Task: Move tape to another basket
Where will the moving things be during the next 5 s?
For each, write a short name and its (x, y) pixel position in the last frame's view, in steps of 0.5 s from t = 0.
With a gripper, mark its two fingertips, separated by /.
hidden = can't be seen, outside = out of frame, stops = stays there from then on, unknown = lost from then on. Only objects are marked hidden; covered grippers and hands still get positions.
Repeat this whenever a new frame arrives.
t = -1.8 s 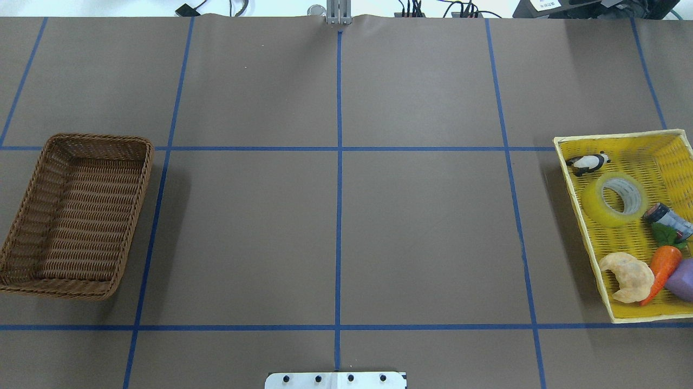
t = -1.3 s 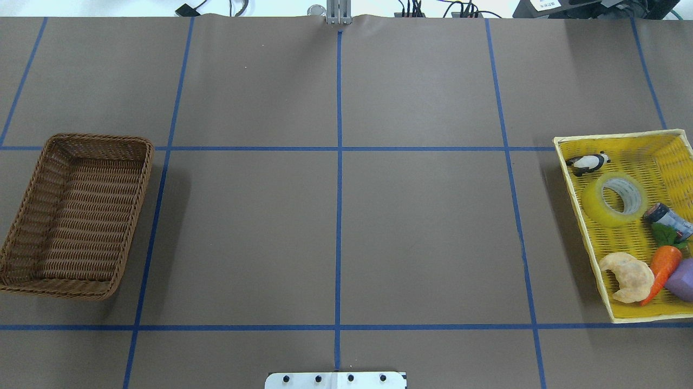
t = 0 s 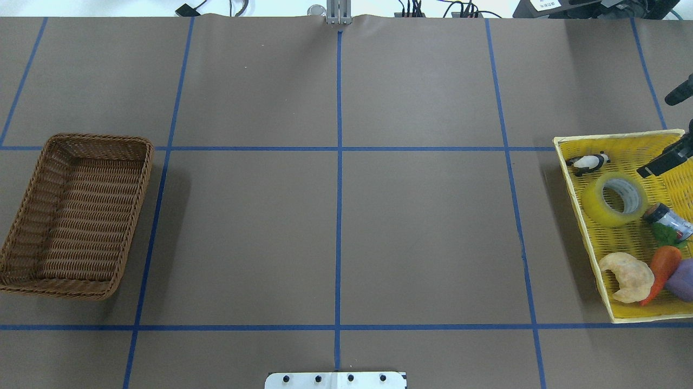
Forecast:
yellow tape roll: (614, 199) (614, 198) (614, 197) (612, 189) (608, 160) (569, 121) (482, 94) (379, 96) (314, 90) (272, 85) (258, 85)
robot's left gripper: outside outside outside outside outside outside outside outside outside (78, 64)/(98, 83) (130, 61)/(153, 76)
robot's right gripper: (639, 175)/(664, 156) (629, 197)/(652, 178) (622, 199)/(642, 182) (618, 183)/(624, 178) (623, 154)/(628, 149) (593, 110)/(599, 105) (496, 90)/(504, 86) (398, 95)/(407, 93) (329, 92)/(339, 91) (290, 84)/(300, 83) (275, 88)/(285, 87)

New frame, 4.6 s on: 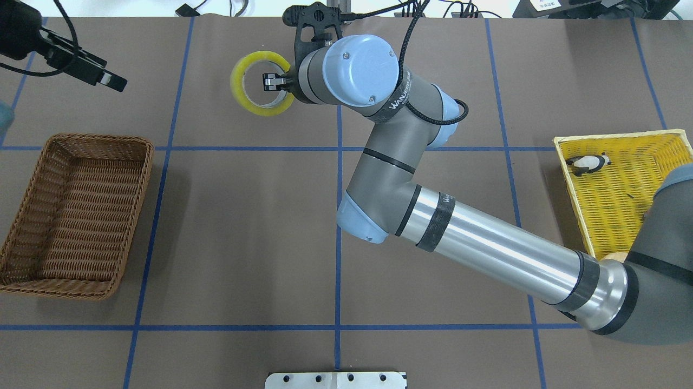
yellow tape roll: (263, 83) (256, 86) (251, 87) (237, 95) (247, 117) (246, 129) stops
robot's left gripper: (100, 67)/(119, 85) (138, 58)/(164, 69) (174, 72)/(200, 78) (198, 93)/(221, 102) (197, 94)/(220, 103) (197, 98)/(219, 107) (200, 104)/(222, 112) (201, 107)/(222, 115) (205, 108)/(224, 116) (217, 116)/(228, 122) (216, 118)/(227, 123)
robot's right gripper: (284, 85)/(294, 84) (275, 88)/(285, 88) (271, 88)/(282, 87) (253, 94)/(264, 94) (268, 117)/(278, 116) (266, 128)/(276, 127) (265, 129)/(276, 128) (260, 126)/(271, 125) (261, 125)/(271, 124) (257, 125)/(273, 123) (241, 128)/(288, 126)

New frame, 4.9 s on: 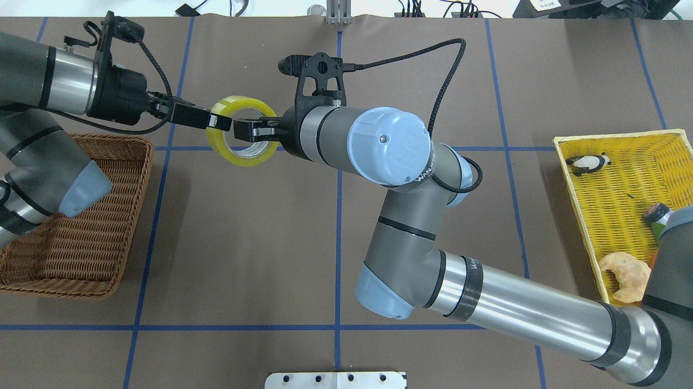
yellow tape roll: (244, 131) (241, 131) (225, 131) (178, 146) (118, 158) (65, 160) (44, 163) (52, 177) (83, 182) (120, 182) (120, 182)
robot's left gripper: (216, 118)/(228, 123) (214, 118)/(226, 122) (200, 120)/(213, 119) (153, 142)/(162, 137) (89, 162)/(93, 153) (36, 166)/(36, 150) (18, 174)/(19, 158) (26, 183)/(30, 170) (15, 196)/(22, 177) (9, 190)/(17, 175) outside
robot's right gripper: (243, 126)/(286, 124) (273, 132)/(318, 130) (359, 86)/(402, 86) (466, 44)/(508, 44) (537, 32)/(580, 30) (616, 34)/(659, 27) outside outside outside outside outside

